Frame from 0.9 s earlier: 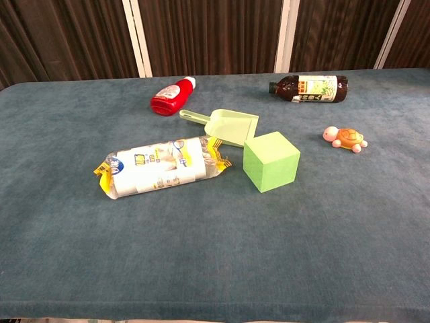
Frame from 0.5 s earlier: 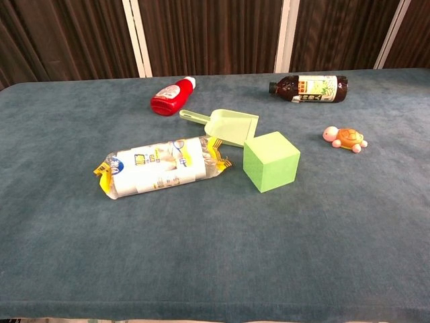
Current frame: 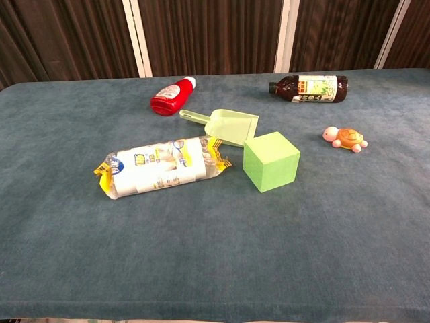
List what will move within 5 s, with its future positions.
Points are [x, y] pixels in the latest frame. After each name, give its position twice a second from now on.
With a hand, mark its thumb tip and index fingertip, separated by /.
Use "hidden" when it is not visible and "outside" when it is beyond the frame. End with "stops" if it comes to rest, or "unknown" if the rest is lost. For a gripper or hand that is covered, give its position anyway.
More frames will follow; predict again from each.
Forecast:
black and silver robot hand: outside [395, 143]/[376, 107] [371, 151]/[358, 123] [356, 147]/[351, 130] [353, 147]/[351, 133] [358, 141]/[350, 128] [360, 145]/[343, 109] [351, 153]/[333, 117] [345, 143]/[340, 129] [344, 142]/[341, 128] [354, 139]/[349, 119]

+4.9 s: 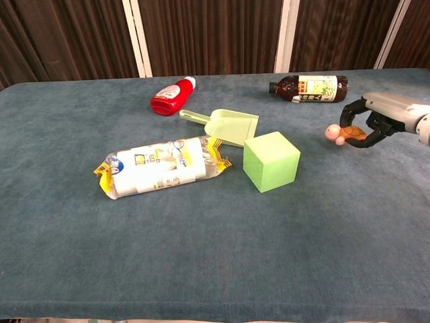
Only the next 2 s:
black and silver robot hand: [346, 140]/[342, 127] [388, 135]/[377, 89] [413, 133]/[398, 67] outside outside

